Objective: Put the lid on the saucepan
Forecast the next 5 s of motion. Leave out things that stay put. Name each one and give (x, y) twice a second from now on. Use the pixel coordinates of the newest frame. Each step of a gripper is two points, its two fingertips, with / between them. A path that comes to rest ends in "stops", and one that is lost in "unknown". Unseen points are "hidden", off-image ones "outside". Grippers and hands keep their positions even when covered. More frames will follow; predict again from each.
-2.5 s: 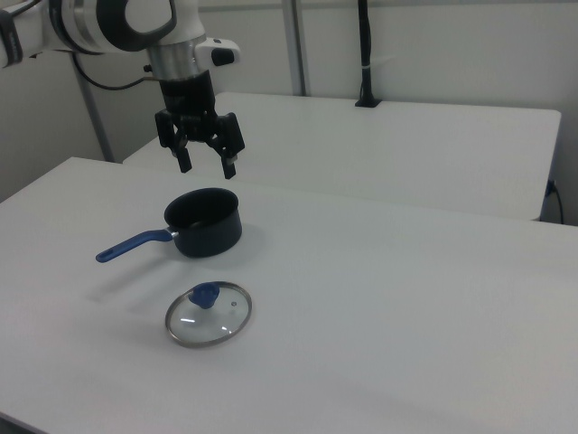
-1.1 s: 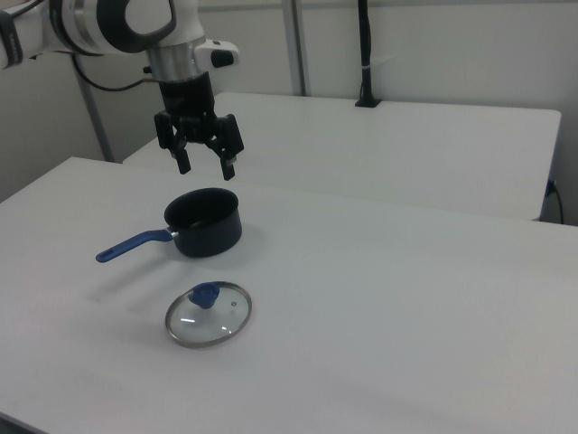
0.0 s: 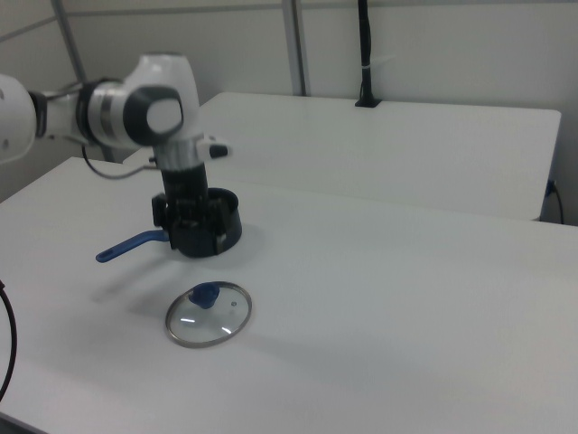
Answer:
glass lid with blue knob: (209, 314) (209, 314) (209, 314) (209, 314) (210, 315) (210, 315) (210, 315) (211, 315) (212, 315) (211, 302) (208, 281)
gripper: (218, 253)/(179, 248) (222, 284)/(180, 282) (220, 292)/(181, 291) (224, 298)/(187, 297) (219, 305)/(192, 305) (219, 305)/(192, 305) (229, 297)/(188, 296) (227, 298)/(194, 297) (224, 299)/(198, 298) (223, 294)/(197, 294) (217, 275)/(190, 275)

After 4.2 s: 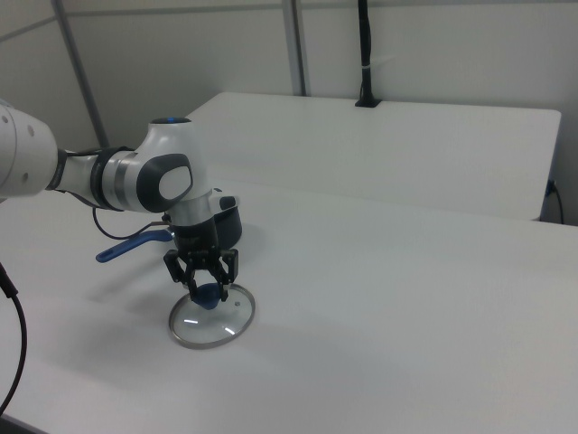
glass lid with blue knob: (212, 316) (210, 294) (207, 272) (203, 250) (197, 227) (195, 212) (194, 200) (193, 192) (194, 193) (195, 196) (196, 199)
gripper: (224, 299)/(198, 298) (222, 290)/(195, 290) (216, 263)/(188, 262) (216, 233)/(189, 233) (207, 207)/(181, 206) (203, 195)/(180, 193) (205, 183)/(182, 182) (204, 181)/(182, 180) (201, 182)/(179, 180) (204, 186)/(182, 184) (203, 190)/(181, 188)

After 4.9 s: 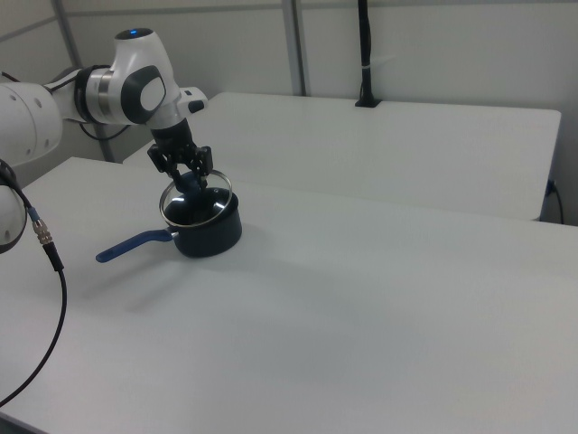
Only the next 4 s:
gripper: (204, 188)/(182, 186) (203, 192)/(182, 190) (204, 192)/(183, 191) (208, 194)/(187, 193) (208, 194)/(187, 193) (215, 201)/(182, 197) (210, 191)/(177, 188) (200, 183)/(165, 179) (192, 196)/(154, 191)

